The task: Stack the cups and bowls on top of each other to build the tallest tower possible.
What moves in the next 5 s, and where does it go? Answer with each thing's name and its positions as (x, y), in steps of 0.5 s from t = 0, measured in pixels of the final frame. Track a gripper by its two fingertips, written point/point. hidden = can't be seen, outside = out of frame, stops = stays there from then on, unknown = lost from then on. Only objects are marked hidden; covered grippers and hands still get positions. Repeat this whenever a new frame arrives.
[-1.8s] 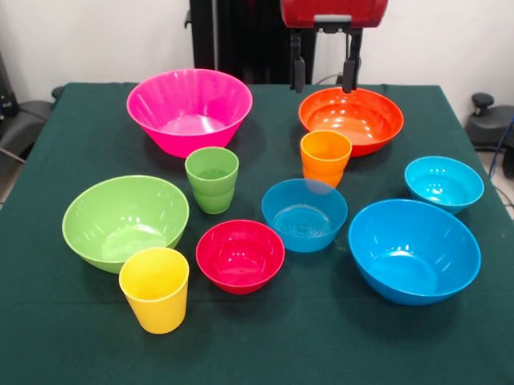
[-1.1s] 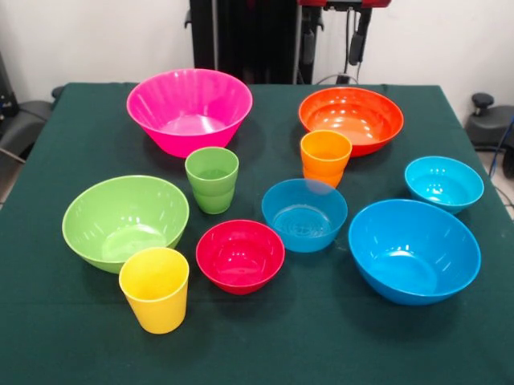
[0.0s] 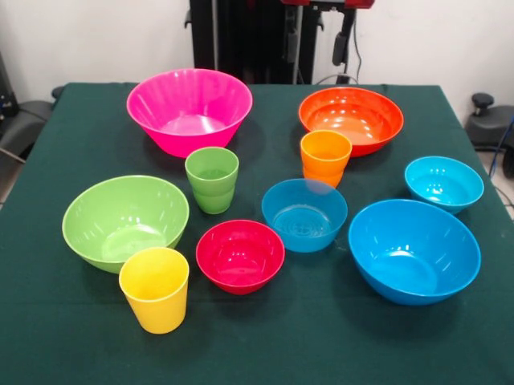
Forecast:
gripper: (338, 63)/(302, 60) (336, 78)/(301, 76) (321, 94)/(287, 91) (299, 98)/(265, 96) (285, 101)/(251, 98) (258, 105)/(224, 101) (236, 112)/(204, 107) (236, 114)/(204, 110) (242, 115)/(210, 111) (270, 111)/(237, 107) (283, 100)/(250, 96)

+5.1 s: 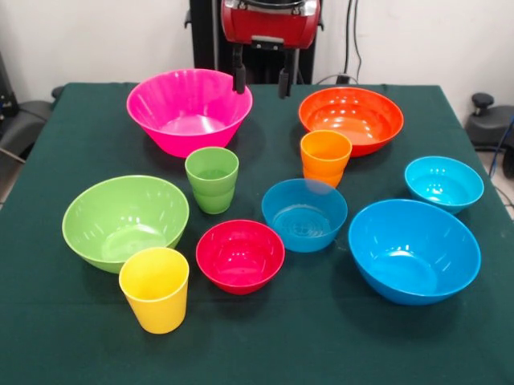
gripper: (283, 96)/(250, 93) (279, 80)/(247, 77) (279, 80)/(248, 77) (279, 90)/(248, 87) (273, 107)/(243, 105) (270, 130)/(242, 128) (264, 147)/(236, 145) (260, 151)/(233, 149) (259, 157)/(232, 155) (233, 160)/(207, 158) (208, 158)/(181, 154)

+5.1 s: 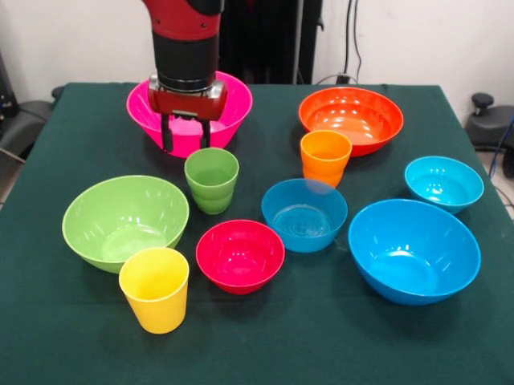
gripper: (205, 156)/(178, 152) (196, 150)/(169, 146) (180, 149)/(152, 144) (176, 126)/(147, 122) (184, 112)/(153, 107) (210, 103)/(178, 99) (246, 97)/(215, 93) (269, 101)/(238, 96) (269, 120)/(239, 115) (259, 130)/(230, 124) (246, 126)/(217, 120)

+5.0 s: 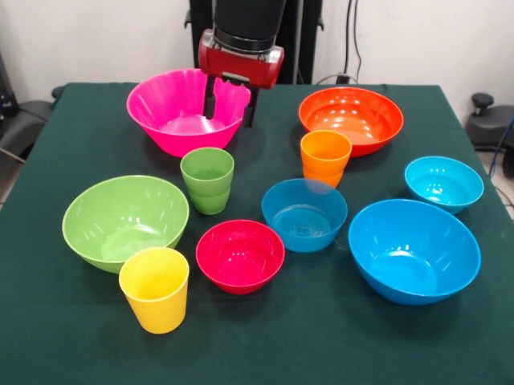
gripper: (245, 126)/(217, 119) (244, 119)/(215, 112) (253, 120)/(223, 113) (267, 120)/(237, 113) (249, 118)/(219, 110) (235, 113)/(206, 106) (229, 113)/(201, 105) (232, 117)/(204, 110) (235, 130)/(208, 122) (223, 137)/(197, 129) (214, 138)/(189, 129)

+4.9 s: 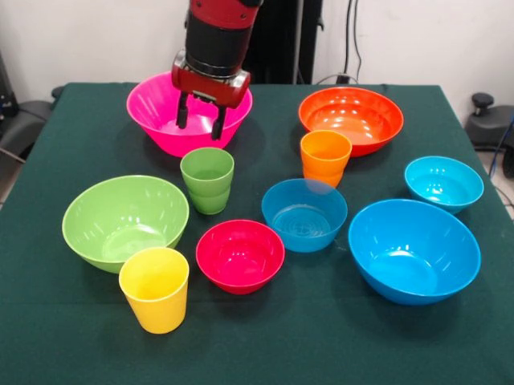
gripper: (215, 139)/(190, 130) (216, 135)/(191, 126) (234, 128)/(208, 117) (260, 131)/(235, 118) (263, 124)/(237, 111) (272, 116)/(245, 103) (322, 85)/(294, 73) (330, 76)/(302, 64) (324, 89)/(296, 78) (318, 117)/(290, 106) (317, 141)/(288, 132)

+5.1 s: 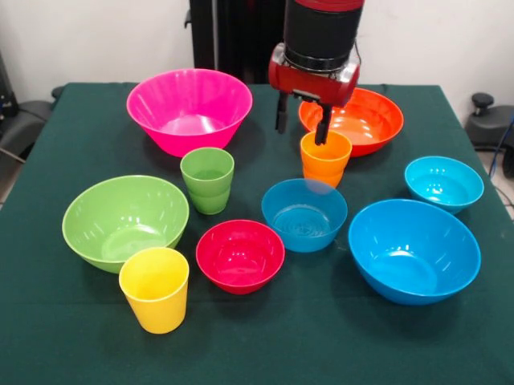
gripper: (319, 143)/(291, 134) (341, 149)/(311, 143) (360, 153)/(328, 148) (342, 163)/(313, 158) (329, 175)/(301, 170) (324, 183)/(297, 178) (317, 179)/(289, 174) (295, 169)/(266, 162) (273, 149)/(244, 140) (267, 133)/(239, 122) (272, 116)/(245, 106)

